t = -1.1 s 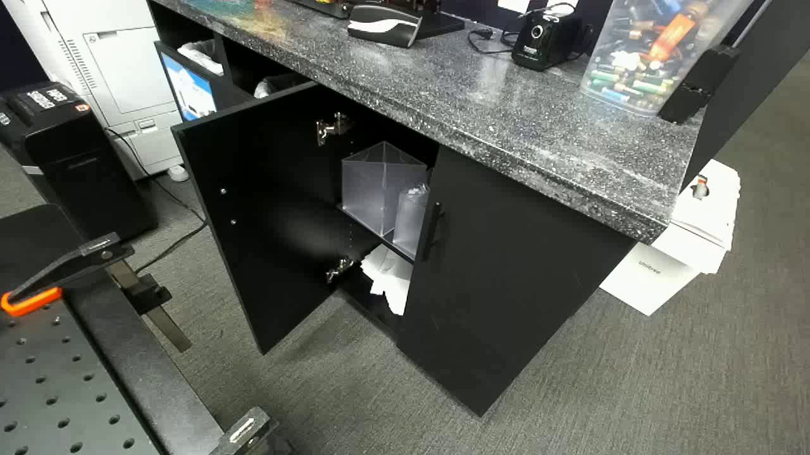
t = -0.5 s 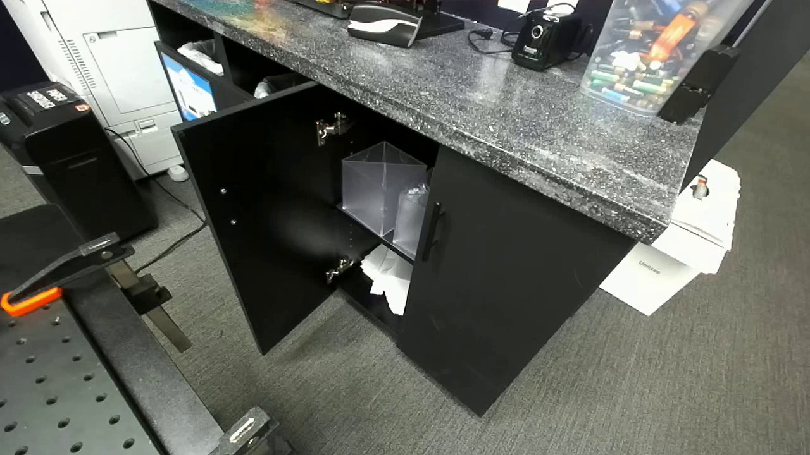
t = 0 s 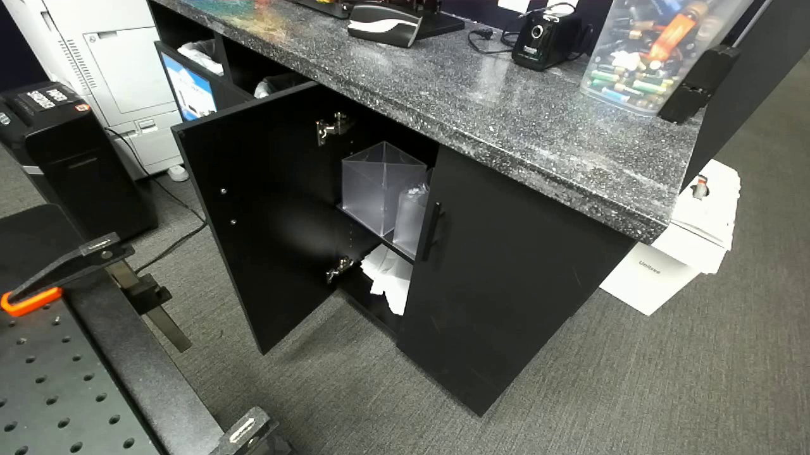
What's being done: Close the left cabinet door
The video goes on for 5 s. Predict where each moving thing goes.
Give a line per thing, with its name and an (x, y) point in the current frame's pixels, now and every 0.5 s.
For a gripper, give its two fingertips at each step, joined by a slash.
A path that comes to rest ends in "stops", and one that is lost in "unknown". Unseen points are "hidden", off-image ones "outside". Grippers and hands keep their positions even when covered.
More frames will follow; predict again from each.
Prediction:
black cabinet door: (268, 209) (268, 209) (268, 209) (268, 209) (268, 209) (272, 212) (295, 221) (338, 226) (354, 224) (363, 220) (371, 217)
gripper: outside outside (132, 21)/outside (161, 76)/(128, 40) (164, 117)/(134, 83) (195, 159)/(169, 128) (245, 189)/(219, 161) (320, 197)/(294, 171) (371, 193)/(343, 169) (396, 178)/(367, 156) (416, 148)/(387, 129)

